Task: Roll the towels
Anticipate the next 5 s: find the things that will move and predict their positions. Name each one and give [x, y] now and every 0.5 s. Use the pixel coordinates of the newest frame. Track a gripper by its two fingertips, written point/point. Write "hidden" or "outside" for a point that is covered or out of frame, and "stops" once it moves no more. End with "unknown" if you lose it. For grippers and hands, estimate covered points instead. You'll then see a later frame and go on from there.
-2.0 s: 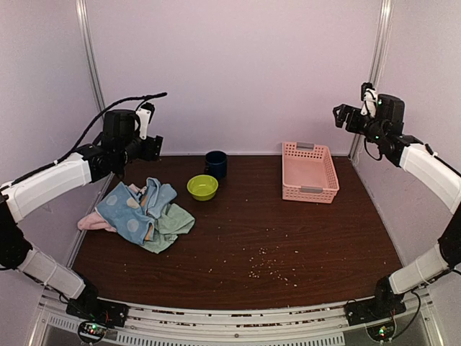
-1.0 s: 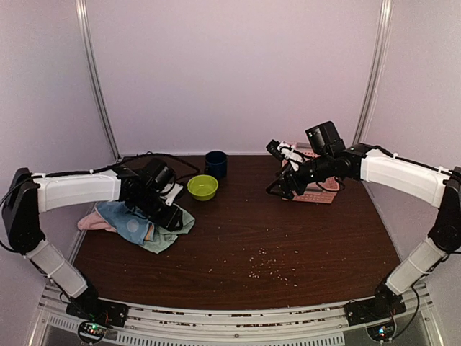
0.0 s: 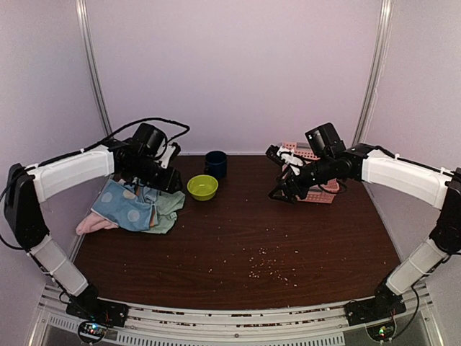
blue polka-dot towel: [126, 207] [133, 197] [139, 186] [146, 176] [152, 166] [196, 197] [247, 236] [259, 245] stops
robot's left gripper: [168, 185]/[181, 188] [141, 212]/[156, 217] [145, 214]/[146, 214] [111, 111]/[111, 111] [138, 71]/[138, 71] [264, 165]/[264, 165] [258, 204]/[267, 213] [194, 233]/[202, 238] [188, 223]/[202, 229] [185, 214]/[200, 219] [183, 218]/[197, 222]
robot's right gripper: [269, 196]/[277, 181] [270, 196]/[278, 181] [271, 199]/[279, 184] [270, 192]/[278, 177] [271, 170]/[279, 156] [315, 156]/[324, 148] [335, 175]/[342, 166] [309, 247]/[307, 237] [306, 261]/[303, 250] [303, 261]/[300, 251] [293, 240]/[293, 239]

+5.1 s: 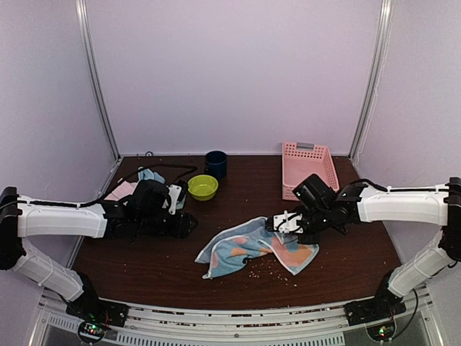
blue polka-dot towel: [259, 245] [264, 242] [269, 236] [260, 204] [251, 172] [242, 140] [243, 184] [245, 230] [238, 246] stops
robot's left gripper: [183, 218]/[197, 223] [184, 243]/[192, 247] [192, 255]/[200, 260] [208, 252]/[210, 253] [187, 194]/[188, 194] [139, 113]/[139, 114] [151, 185]/[151, 185] [166, 194]/[167, 194] [167, 190]/[177, 191] [168, 240]/[169, 240] [180, 253]/[180, 253]
robot's right gripper: [291, 232]/[291, 232] [318, 198]/[318, 198] [312, 197]/[312, 197] [312, 198]/[312, 198] [319, 160]/[319, 160] [333, 102]/[333, 102] [341, 165]/[341, 165] [334, 191]/[335, 190] [328, 186]/[333, 185] [301, 223]/[302, 220] [293, 246]/[294, 243]

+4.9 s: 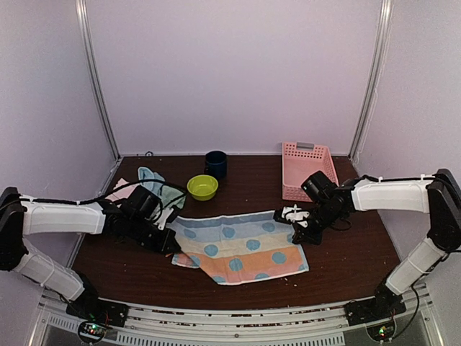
blue polka-dot towel: [238, 246] [241, 245] [245, 249] [246, 252] [248, 252] [252, 254] [254, 256] [256, 258] [258, 257] stops
robot's left gripper: [179, 249]/[179, 250] [175, 264]/[176, 264] [167, 280]/[167, 281] [173, 263]/[173, 263] [177, 272]/[178, 273] [172, 288]/[172, 288] [180, 256]/[180, 256] [190, 227]/[190, 227] [189, 232]/[189, 232] [186, 206]/[193, 208] [174, 200]/[191, 205]
robot's right gripper: [294, 242]/[295, 239] [299, 248]/[300, 245] [318, 258]/[318, 256] [312, 245]/[312, 241] [306, 252]/[307, 247] [316, 252]/[316, 247] [315, 239]/[316, 233] [317, 231]/[319, 226] [320, 226]/[323, 222] [319, 209]/[322, 204] [322, 209]/[332, 202]

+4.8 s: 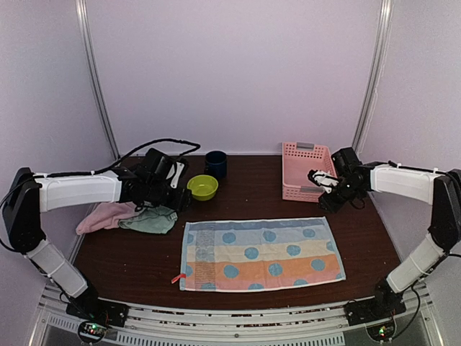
blue polka-dot towel: [261, 255] [261, 255] [261, 255] [261, 255] [261, 255] [261, 255] [261, 254] [261, 254] [261, 254] [258, 246] [255, 240]
robot's left gripper: [176, 196]/[192, 201] [181, 213]/[191, 215] [182, 218]/[194, 220] [182, 222]/[192, 224] [183, 222]/[192, 224] [183, 222]/[192, 224] [180, 220]/[192, 223] [184, 222]/[193, 223] [187, 223]/[191, 223] [186, 211]/[186, 211] [183, 199]/[183, 199]
robot's right gripper: [320, 207]/[327, 200] [324, 211]/[332, 205] [328, 210]/[333, 206] [324, 216]/[330, 212] [320, 216]/[326, 213] [319, 217]/[324, 215] [321, 215]/[321, 215] [321, 215]/[321, 215] [321, 215]/[321, 215] [323, 209]/[324, 209] [324, 202]/[324, 202]

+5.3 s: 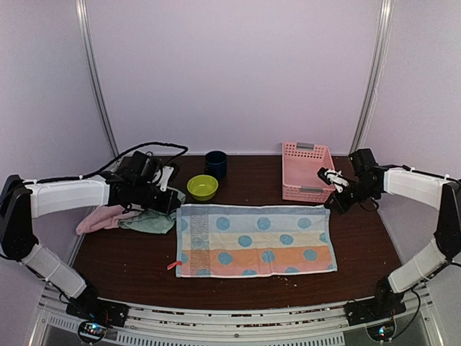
blue polka-dot towel: [255, 241] [254, 248] [255, 257] [255, 259] [255, 259] [255, 262] [255, 261] [257, 260] [259, 258] [259, 257] [261, 253]
robot's left gripper: [179, 204]/[179, 204] [176, 220]/[176, 221] [174, 240]/[174, 240] [174, 248]/[174, 248] [175, 252]/[175, 252] [173, 256]/[176, 257] [180, 234]/[184, 236] [189, 239]/[190, 239] [183, 236]/[185, 236] [194, 243]/[195, 243] [192, 243]/[192, 243]
robot's right gripper: [326, 205]/[326, 205] [329, 223]/[329, 223] [333, 239]/[333, 239] [334, 247]/[334, 247] [334, 253]/[334, 252] [339, 261]/[338, 256] [335, 248]/[335, 241] [323, 238]/[324, 235] [325, 237]/[327, 235] [326, 228]/[327, 226] [327, 230]/[328, 228]

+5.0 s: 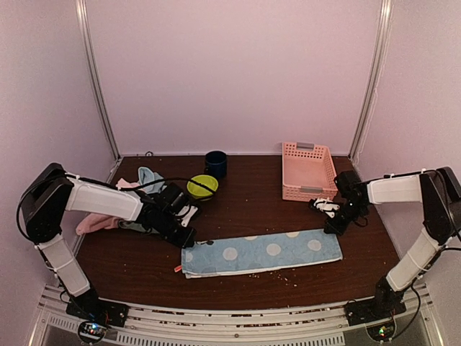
blue polka-dot towel: [261, 254] [264, 247] [264, 247] [269, 246] [275, 243] [277, 243] [282, 240] [285, 237] [284, 236] [269, 239] [261, 241]
robot's left gripper: [192, 244]/[192, 244] [198, 228]/[200, 228] [200, 227]/[203, 228] [208, 243]/[210, 244] [209, 242]/[211, 243] [209, 243]/[211, 244] [207, 245]/[209, 247] [203, 249]/[205, 250] [203, 250]/[205, 251] [205, 250]/[207, 251] [209, 251]/[210, 252]
robot's right gripper: [326, 231]/[328, 229] [327, 222]/[330, 218] [335, 229]/[338, 225] [338, 235]/[340, 232] [343, 234]/[349, 228] [344, 233]/[349, 230] [348, 230]/[348, 230] [352, 214]/[352, 213] [338, 208]/[338, 208] [300, 217]/[300, 217] [267, 229]/[267, 228]

